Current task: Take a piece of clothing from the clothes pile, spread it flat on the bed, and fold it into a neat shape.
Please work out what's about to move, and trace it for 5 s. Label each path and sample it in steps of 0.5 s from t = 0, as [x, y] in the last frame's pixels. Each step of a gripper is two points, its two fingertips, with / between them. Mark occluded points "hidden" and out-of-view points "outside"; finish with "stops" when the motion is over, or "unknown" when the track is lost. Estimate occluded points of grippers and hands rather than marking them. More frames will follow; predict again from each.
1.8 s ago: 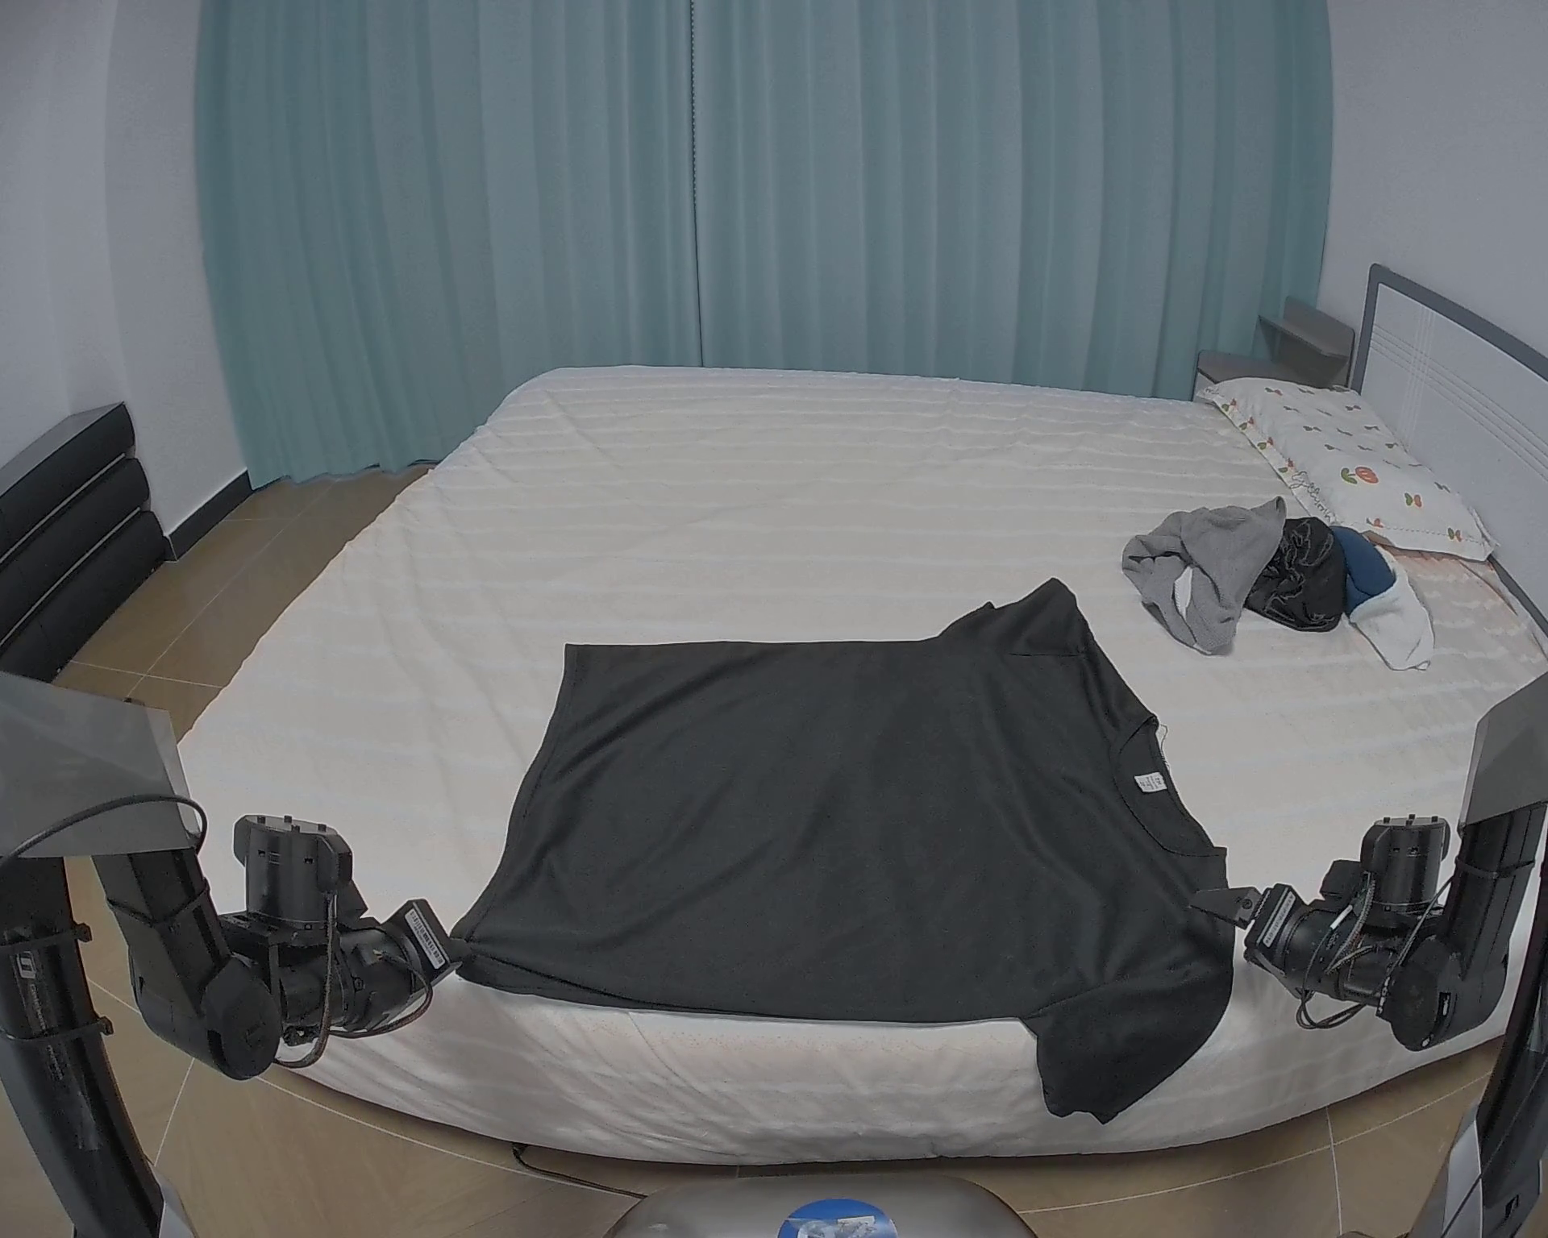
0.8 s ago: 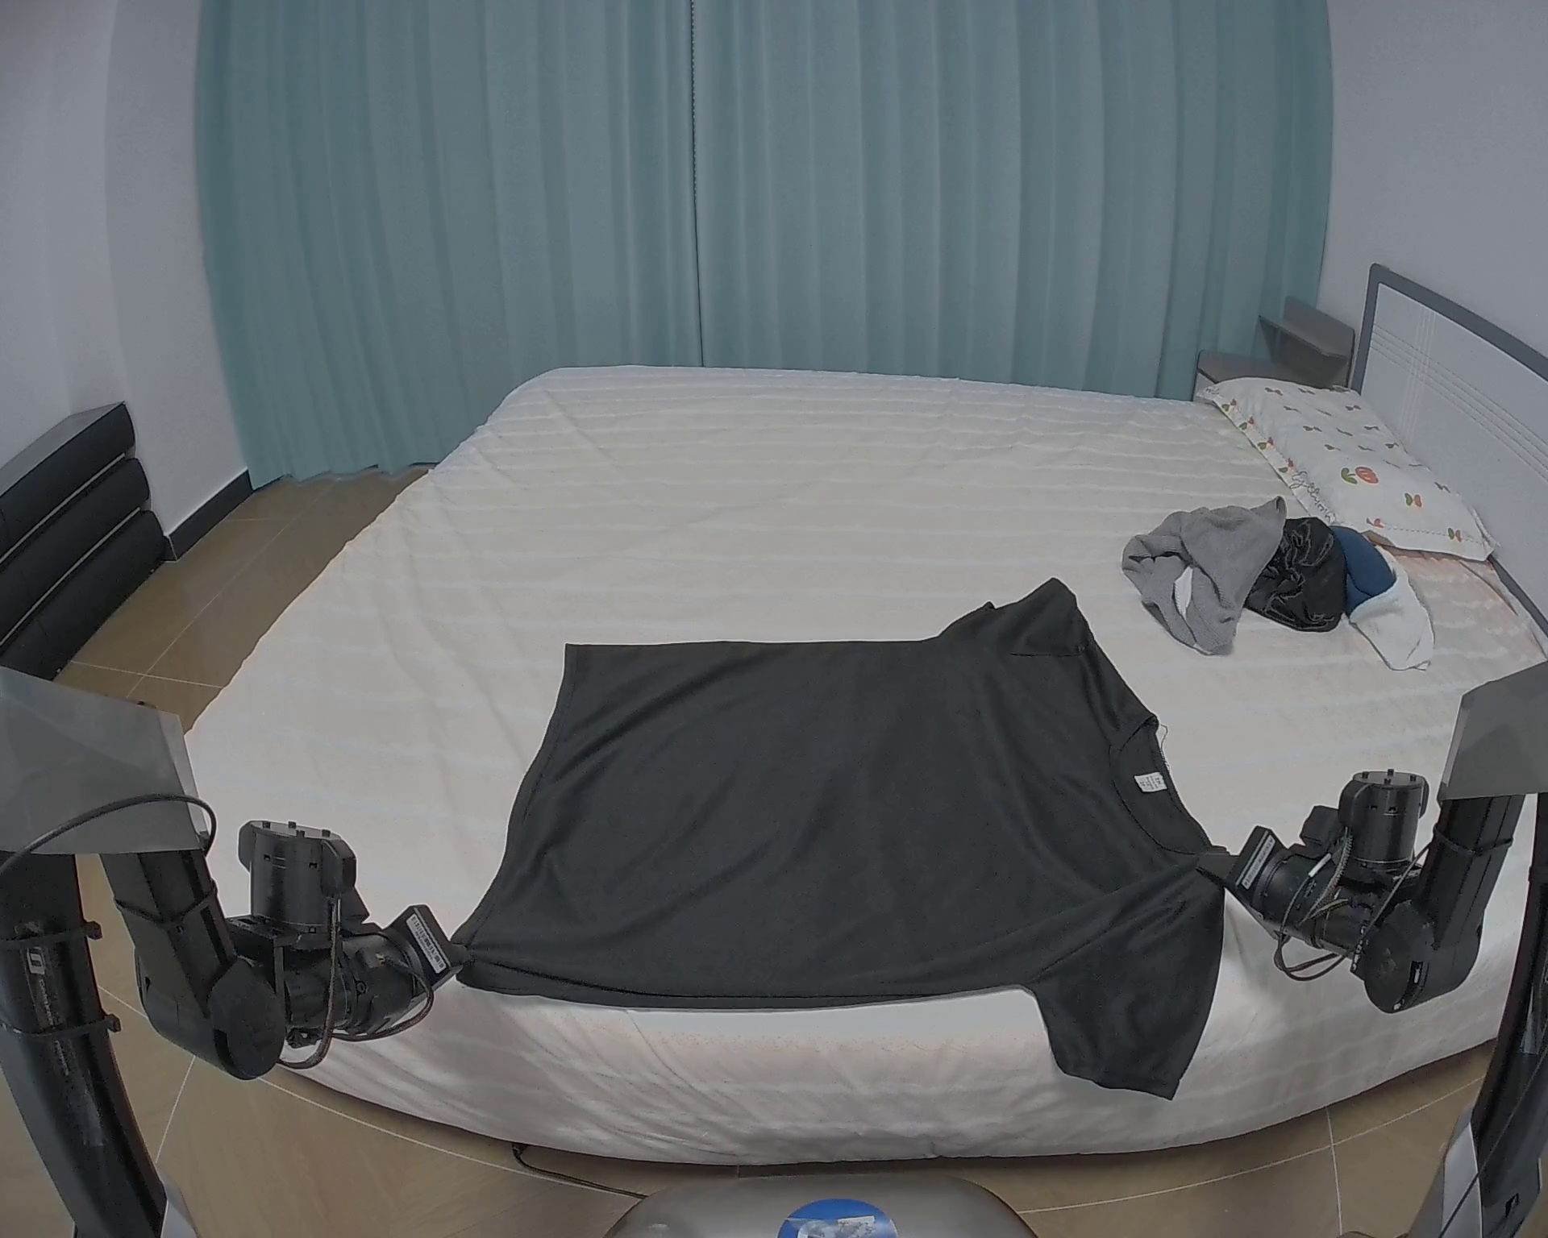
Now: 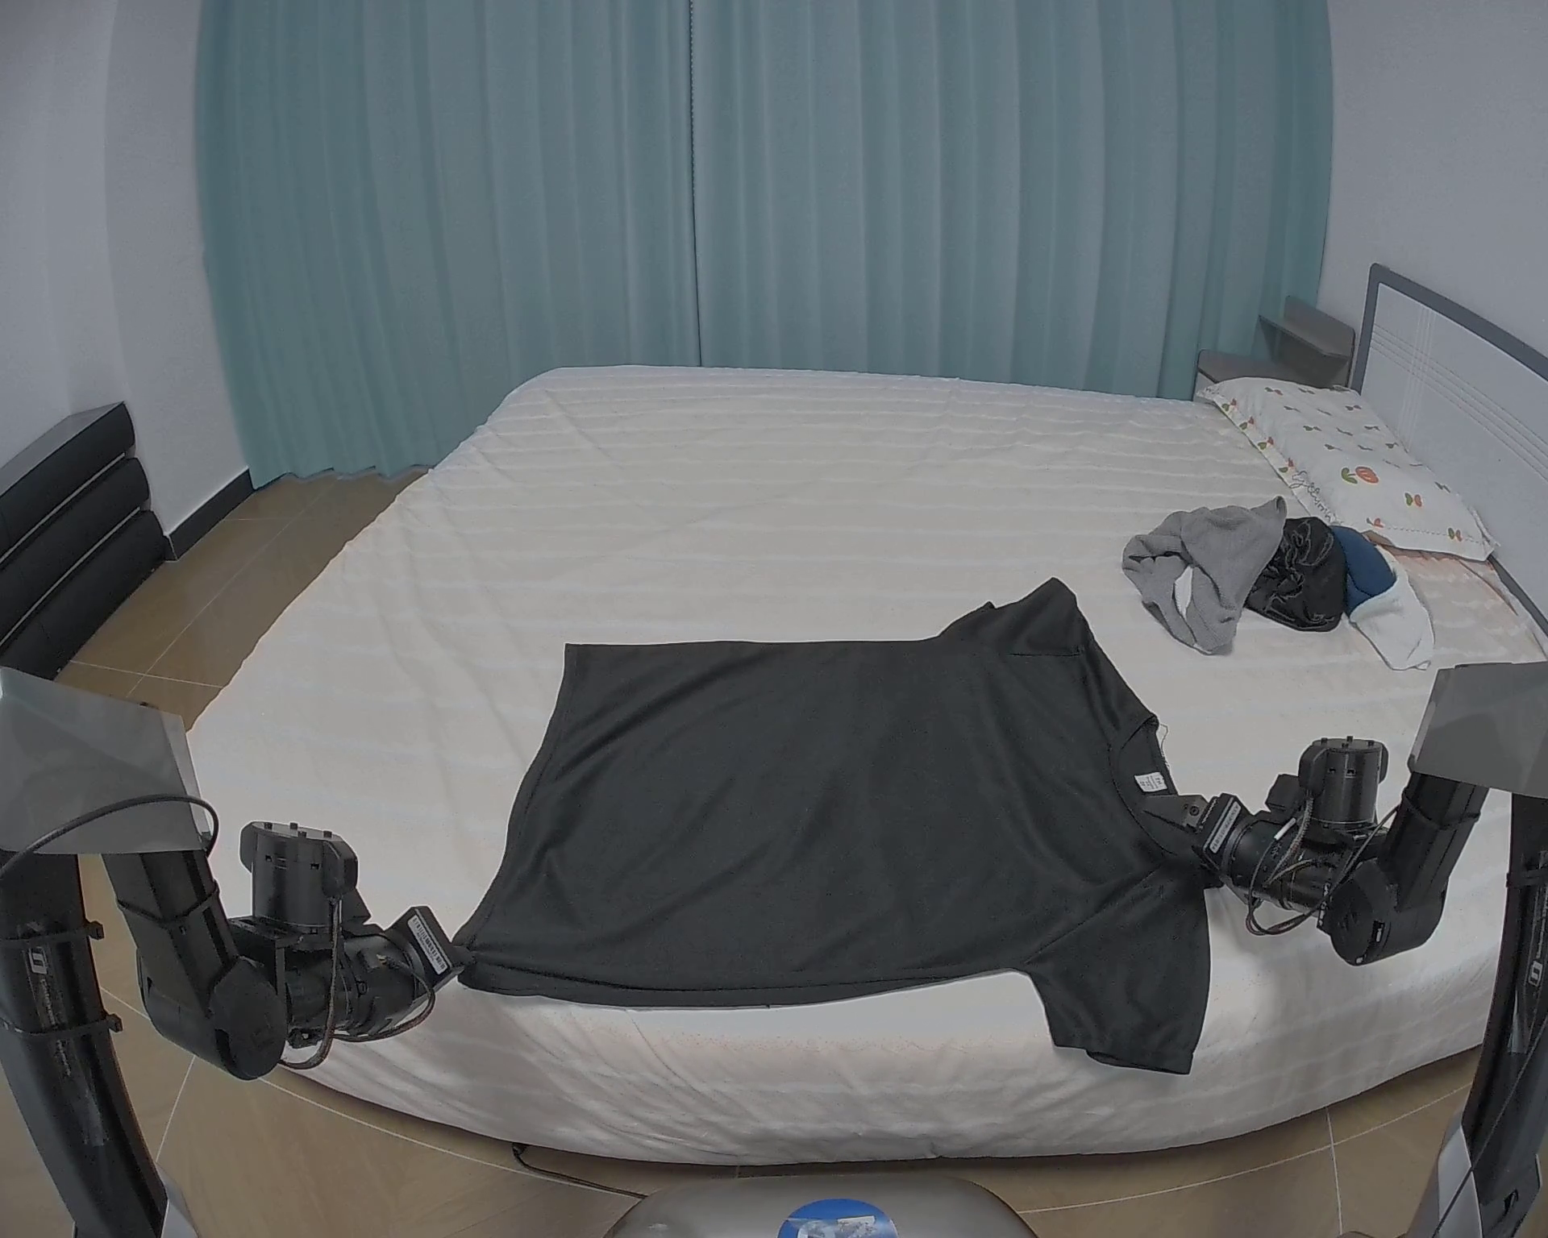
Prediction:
black T-shirt: [863, 822] [863, 822] [863, 822] [863, 822] [865, 823] [869, 831] [870, 841] [868, 849] [861, 870] [859, 887] [857, 905]
robot's left gripper: [463, 963]/[467, 959] [462, 962]/[466, 959] [462, 963]/[466, 959] [463, 963]/[467, 959] [462, 960]/[467, 957] [453, 951]/[457, 948] [445, 974]/[450, 972] [438, 1003]/[443, 1001] [427, 1043]/[432, 1043] [414, 1057]/[420, 1057] [403, 1084]/[409, 1085]
robot's right gripper: [1151, 802]/[1202, 854] [1172, 885]/[1222, 926] [1162, 940]/[1214, 963] [1157, 960]/[1201, 977] [1202, 972]/[1205, 974] [1222, 986]/[1225, 987] [1228, 1022]/[1232, 1022] [1233, 1055]/[1237, 1055] [1244, 1072]/[1248, 1071] [1248, 1094]/[1252, 1092] [1254, 1110]/[1258, 1108]

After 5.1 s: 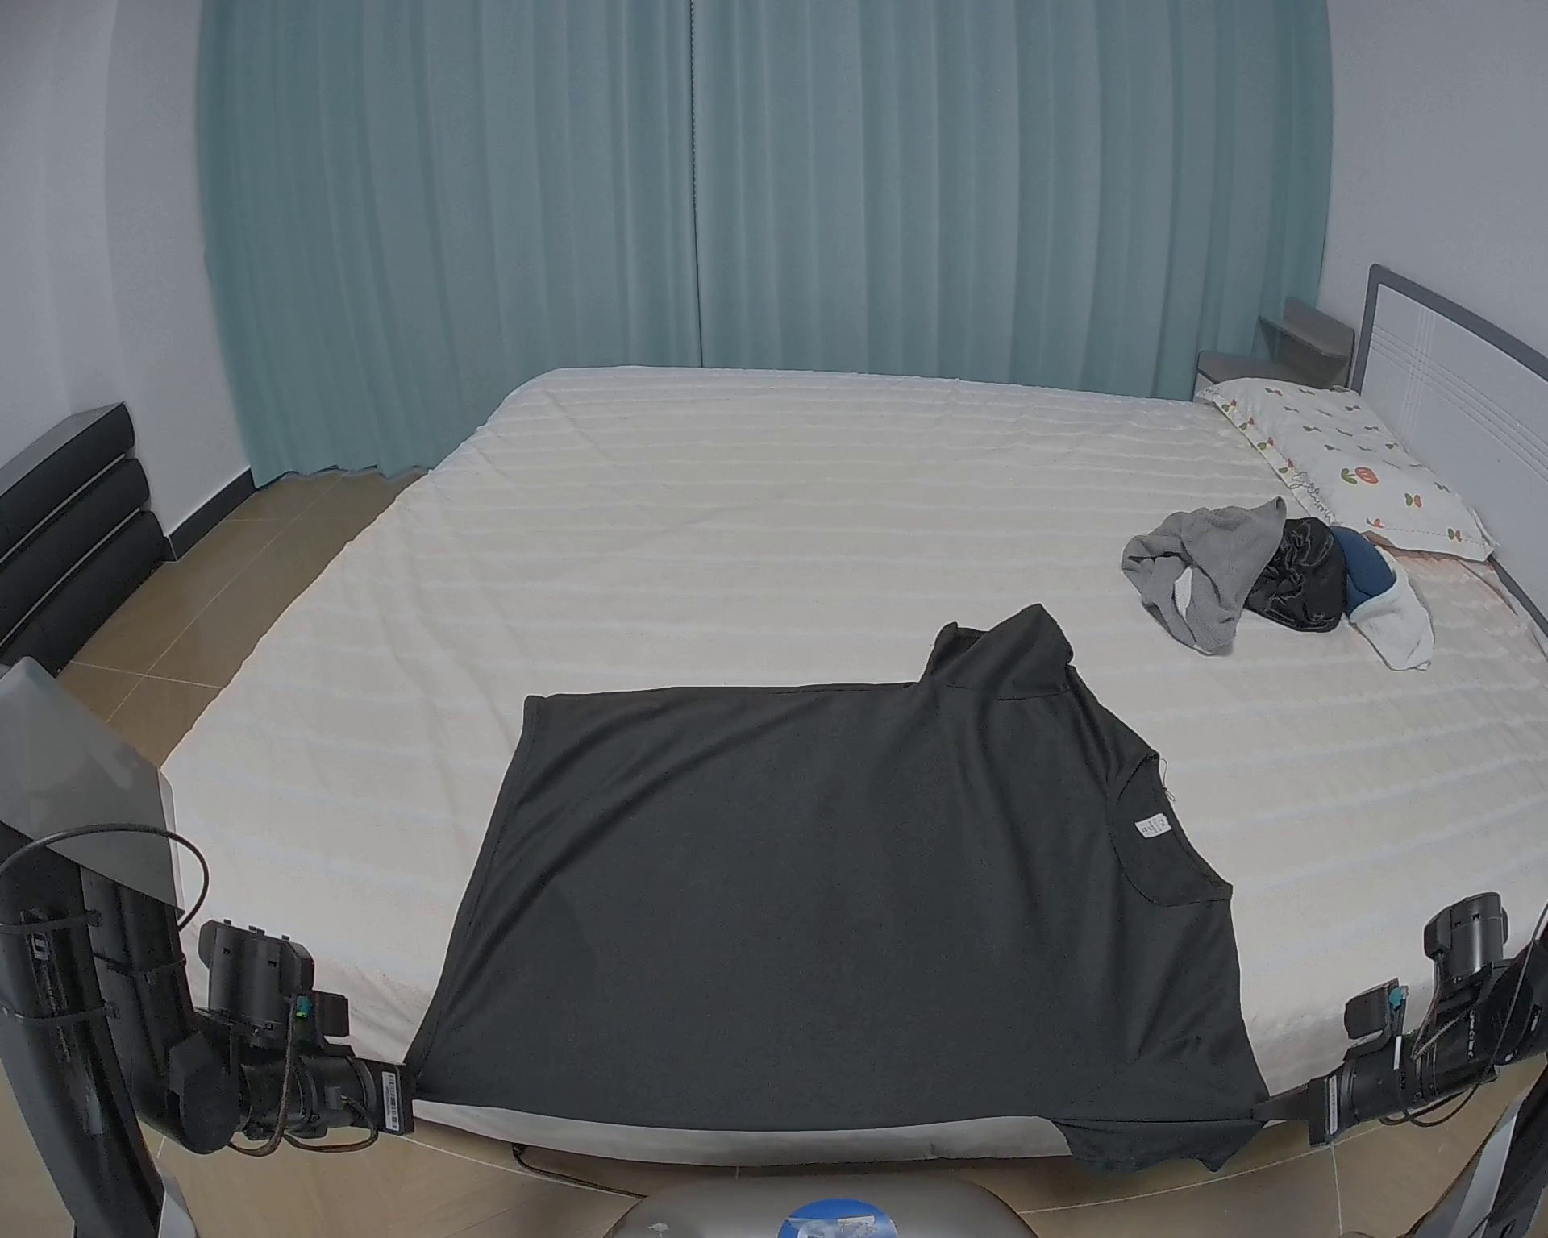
black T-shirt: [856, 909] [856, 907] [850, 864] [844, 846] [844, 837] [844, 841] stops
robot's left gripper: [401, 1086]/[407, 1087] [392, 1050]/[397, 1051] [387, 924]/[392, 922] [393, 895]/[398, 892] [382, 847]/[387, 844] [387, 876]/[392, 873] [425, 848]/[430, 845] [445, 846]/[449, 843] [430, 884]/[500, 827] [410, 888]/[474, 810] [414, 902]/[466, 812]
robot's right gripper: [1258, 1109]/[1262, 1107] [1265, 1083]/[1269, 1080] [1264, 962]/[1268, 961] [1252, 887]/[1256, 887] [1275, 896]/[1278, 896] [1274, 896]/[1278, 896] [1239, 859]/[1242, 859] [1186, 839]/[1189, 840] [1141, 841]/[1202, 868] [1165, 821]/[1219, 886] [1169, 827]/[1214, 903]

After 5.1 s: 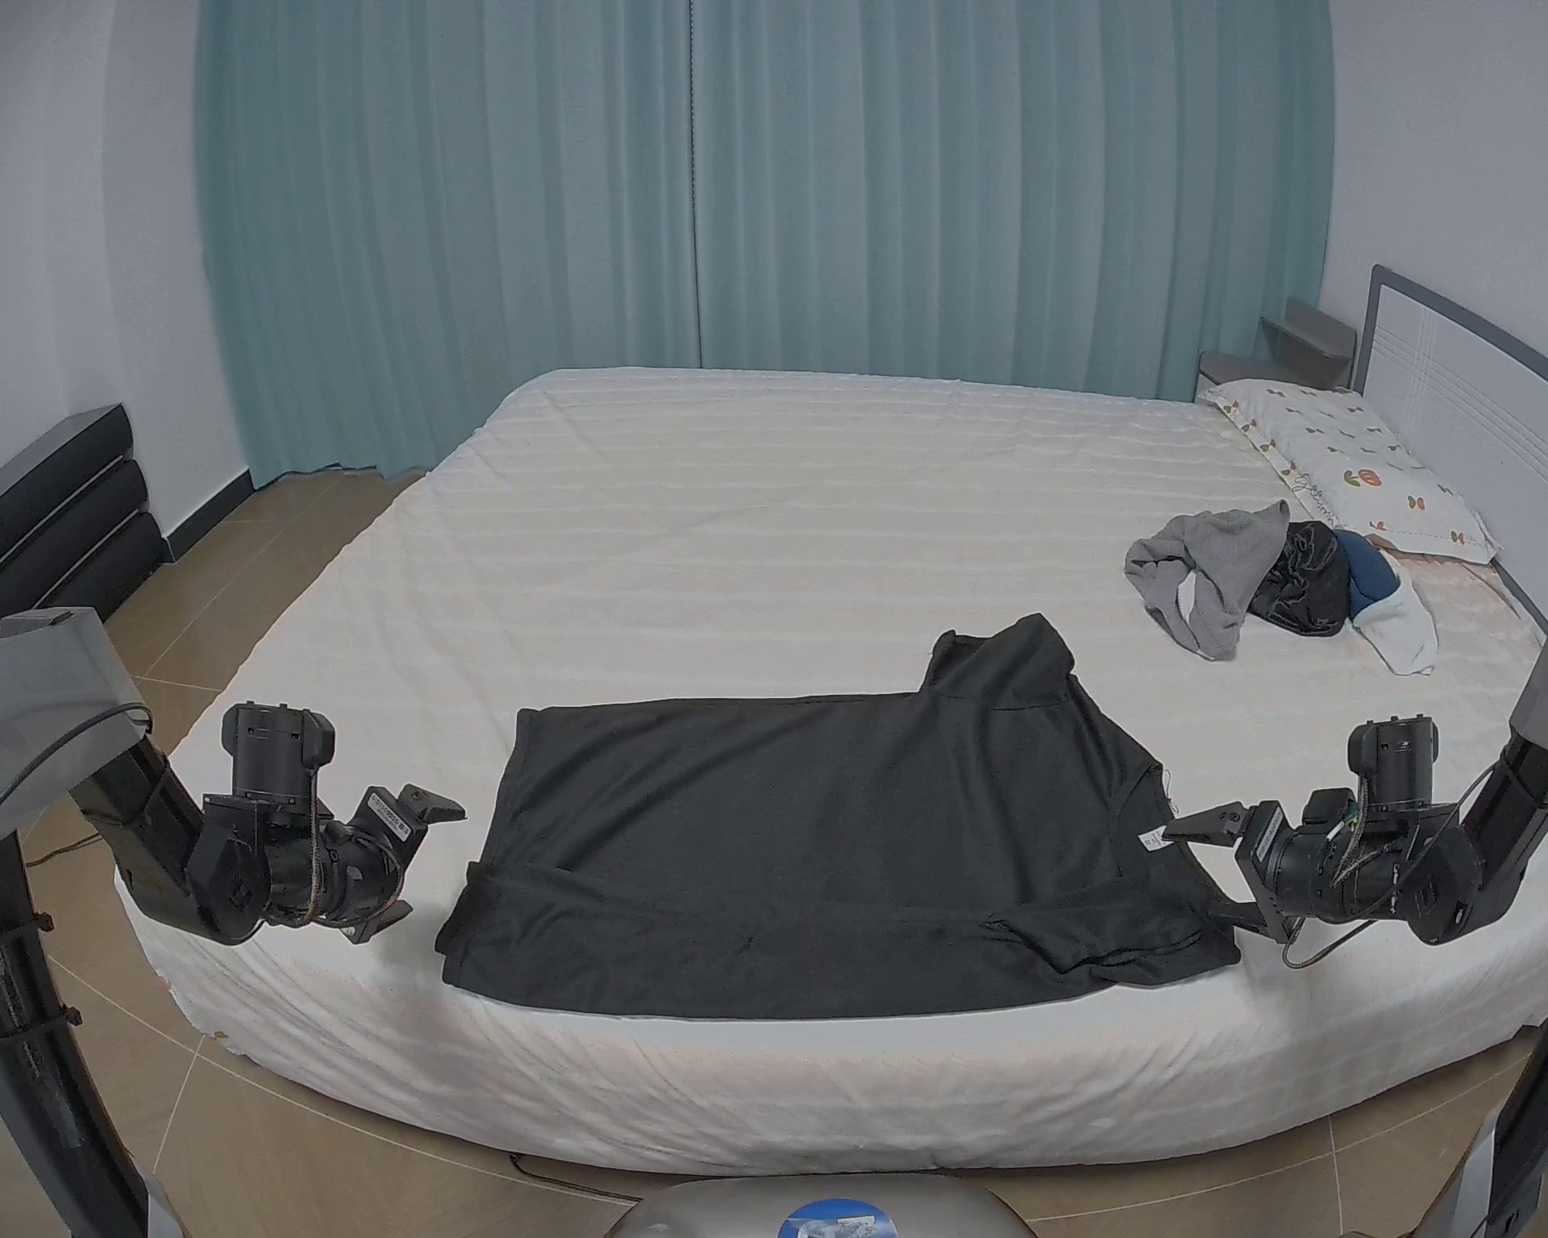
black T-shirt: [842, 854] [828, 866] [814, 876] stops
robot's left gripper: [409, 908]/[461, 818] [407, 919]/[459, 829] [412, 909]/[466, 820] [411, 905]/[482, 845] [426, 908]/[474, 870] [422, 907]/[427, 904] [409, 880]/[413, 876] [409, 878]/[413, 874] [408, 878]/[412, 874] [396, 888]/[400, 884] [376, 909]/[381, 905]
robot's right gripper: [1169, 830]/[1213, 905] [1167, 838]/[1212, 913] [1166, 832]/[1211, 905] [1160, 826]/[1208, 894] [1142, 819]/[1194, 881] [1108, 813]/[1166, 864] [1088, 844]/[1150, 880] [1082, 878]/[1132, 906] [1129, 908]/[1132, 910] [1159, 870]/[1162, 872] [1218, 886]/[1221, 888]

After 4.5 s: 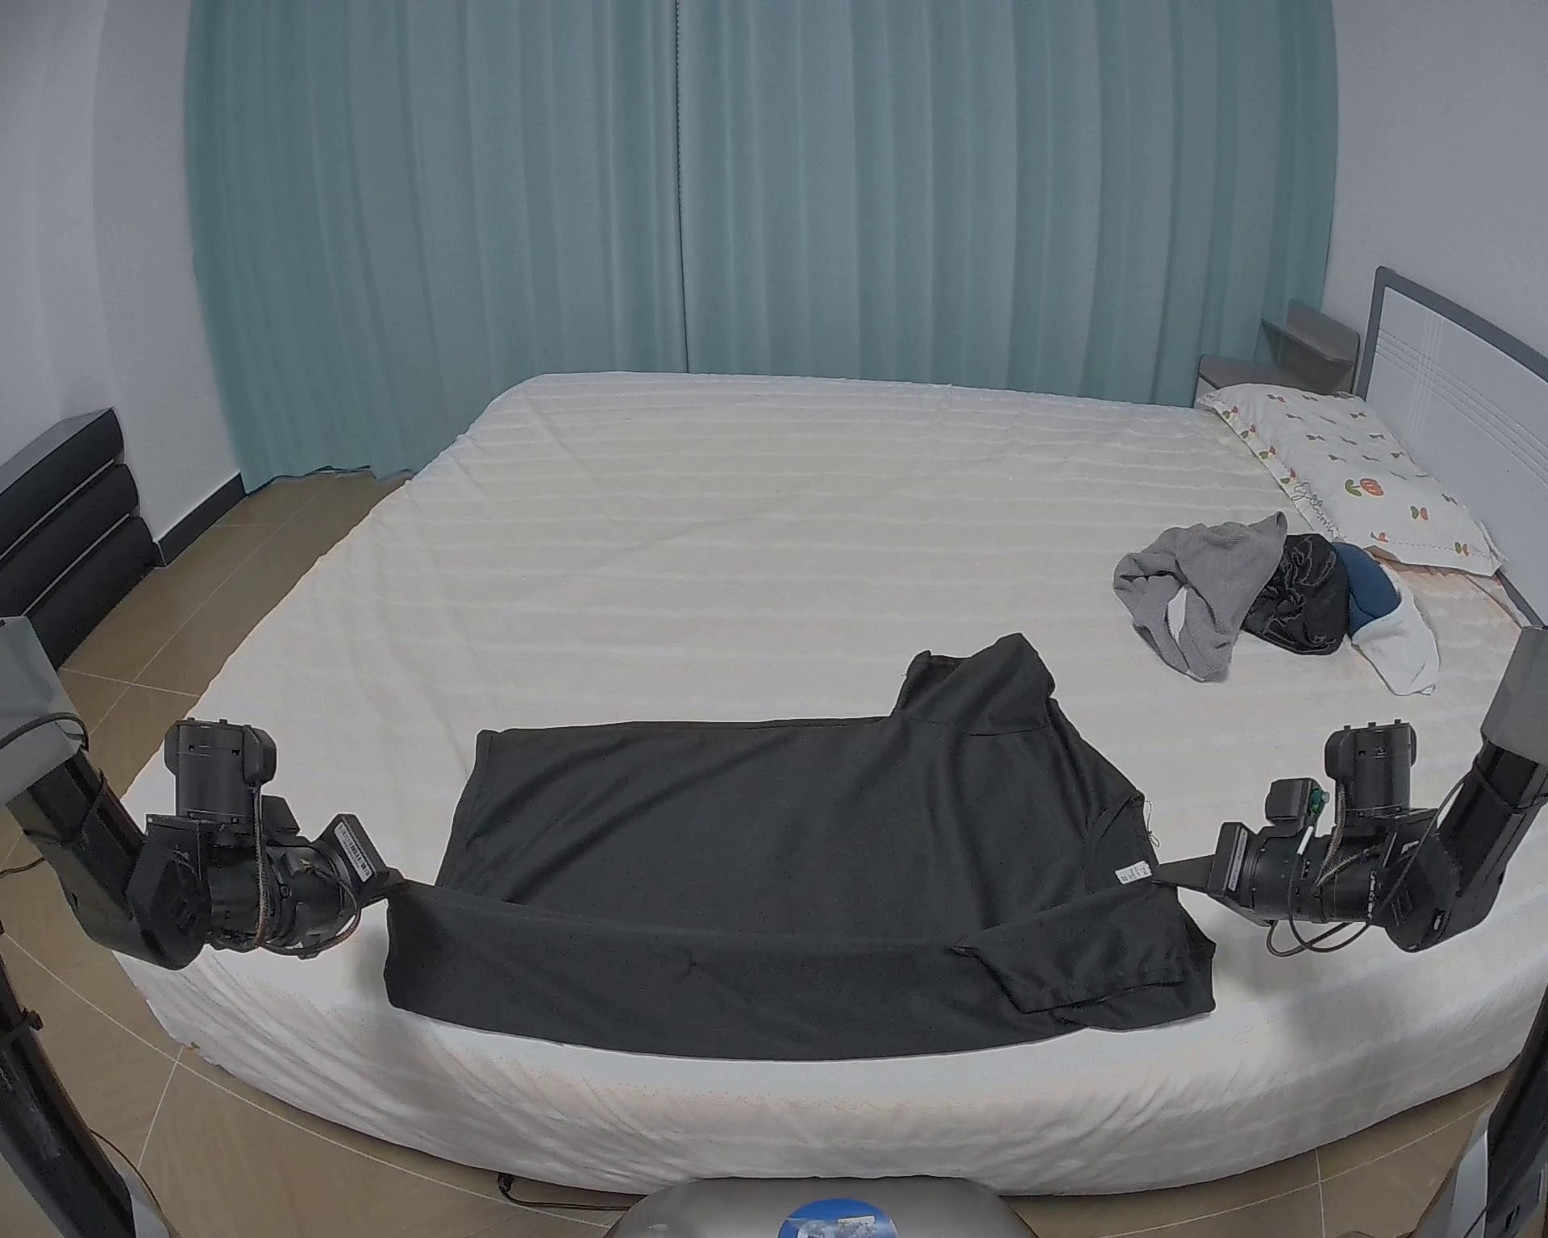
robot's left gripper: [396, 888]/[400, 884] [376, 909]/[381, 905] [360, 921]/[365, 917] [382, 905]/[387, 901] [410, 903]/[414, 899] [390, 938]/[455, 875] [376, 944]/[431, 862] [374, 955]/[425, 872] stops
robot's right gripper: [1159, 870]/[1162, 872] [1218, 886]/[1221, 888] [1241, 904]/[1244, 906] [1212, 870]/[1214, 871] [1160, 859]/[1163, 861] [1113, 844]/[1170, 887] [1090, 885]/[1148, 957] [1038, 906]/[1098, 981] [1031, 906]/[1093, 980] [1044, 924]/[1074, 958] [1070, 953]/[1073, 957]

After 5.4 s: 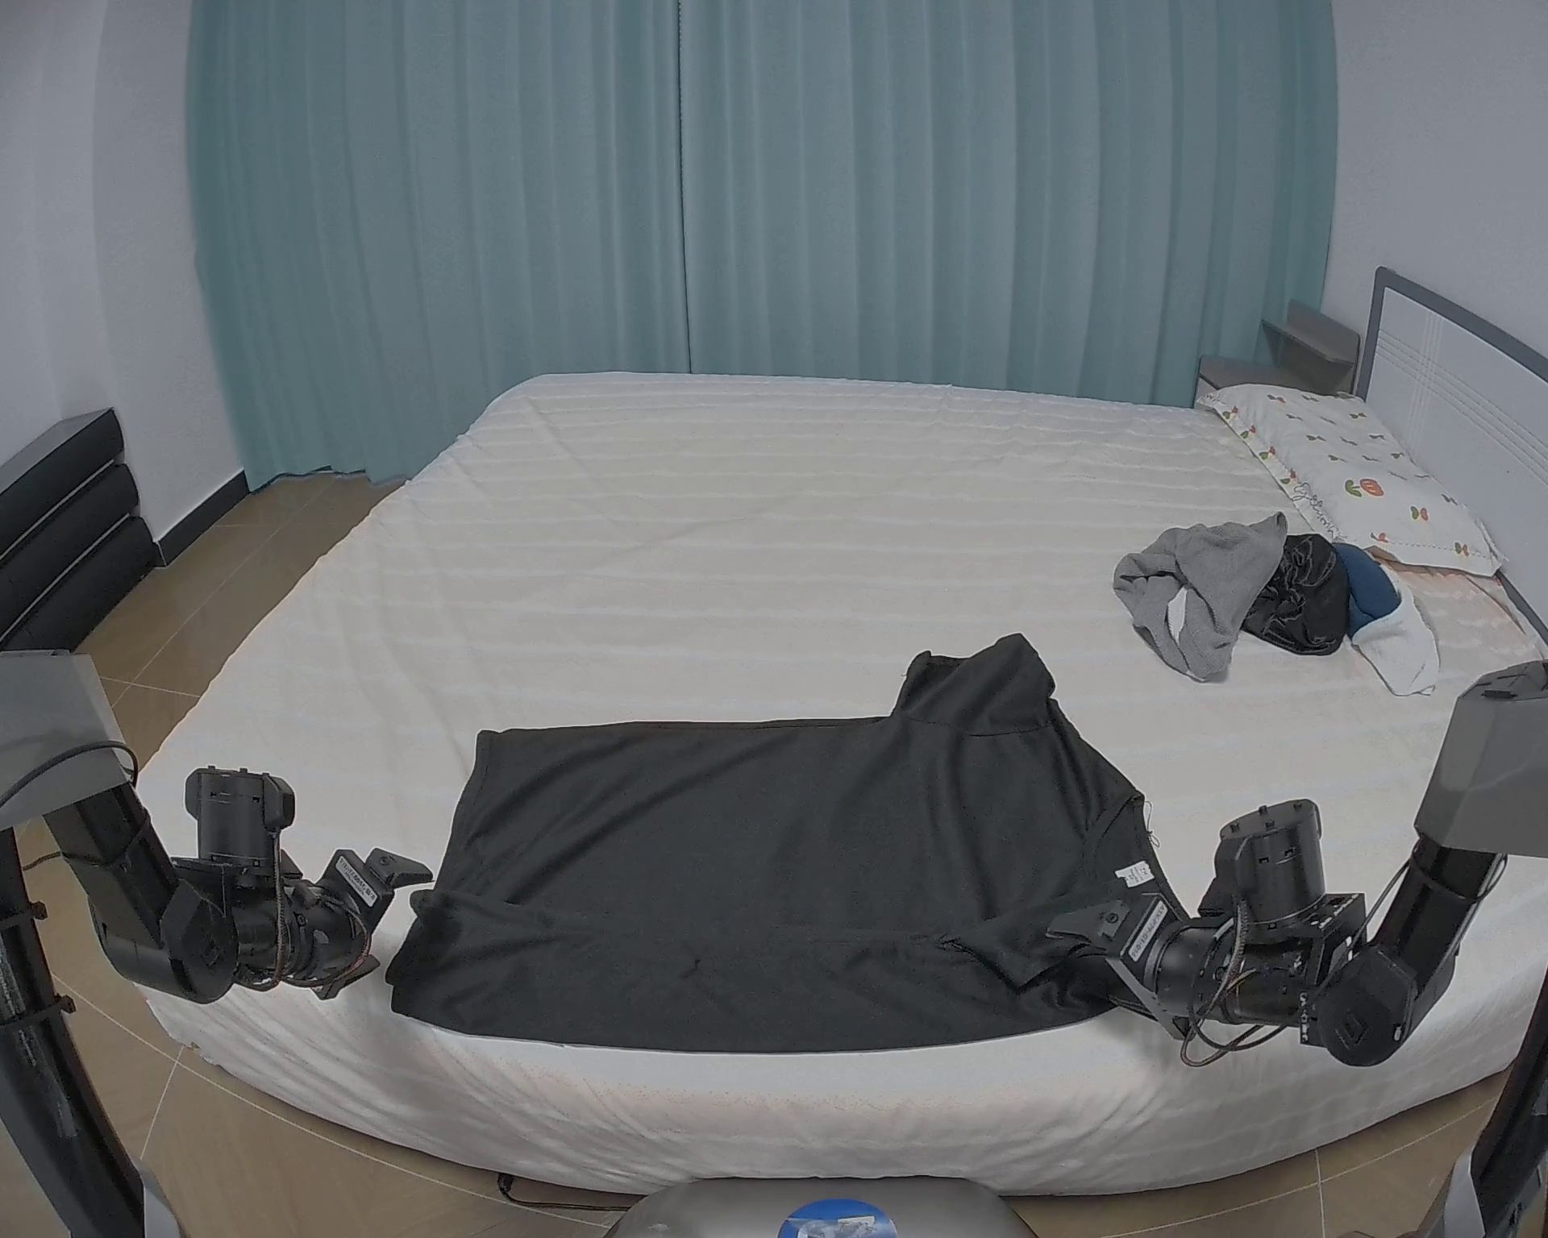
robot's right gripper: [1057, 925]/[1114, 989] [1128, 837]/[1174, 923] [1067, 882]/[1123, 958] [1097, 903]/[1155, 973] [1114, 851]/[1167, 926] [1093, 860]/[1150, 927] [1100, 868]/[1158, 933] [1116, 904]/[1137, 928] [1145, 908]/[1148, 912] [1160, 910]/[1163, 914] [1141, 932]/[1185, 970]

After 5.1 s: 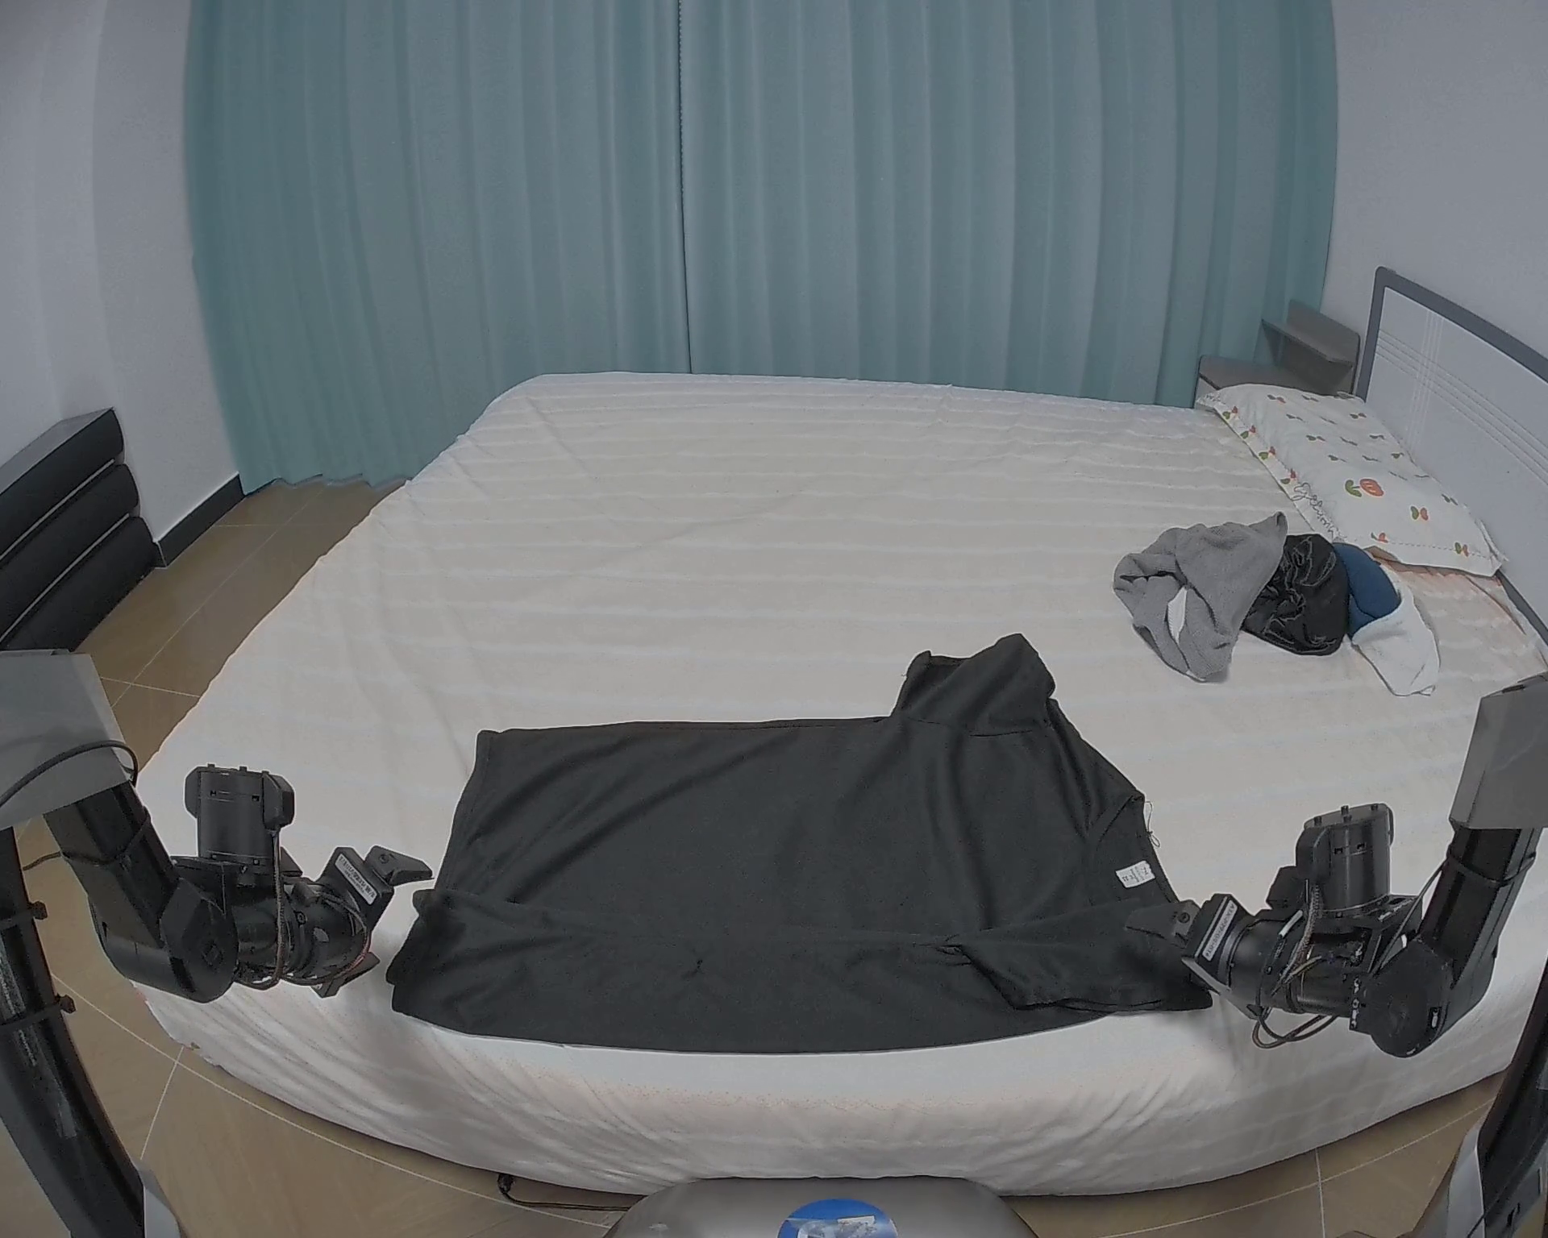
black T-shirt: [805, 878] [808, 878] [822, 883] [840, 902] [833, 922] [797, 926] [781, 936] stops
robot's left gripper: [375, 959]/[426, 877] [370, 955]/[422, 872] [364, 945]/[410, 858] [373, 944]/[422, 858] [386, 937]/[432, 847] [389, 882]/[436, 790] [397, 799]/[452, 723] [432, 768]/[493, 709] [436, 800]/[499, 747] [452, 770]/[455, 767] [440, 753]/[443, 750]
robot's right gripper: [1135, 919]/[1196, 972] [1150, 884]/[1205, 951] [1163, 857]/[1212, 929] [1162, 852]/[1212, 924] [1158, 852]/[1208, 923] [1163, 842]/[1212, 914] [1158, 851]/[1207, 923] [1148, 863]/[1199, 933] [1146, 864]/[1197, 934] [1122, 832]/[1174, 900] [1050, 761]/[1112, 824]

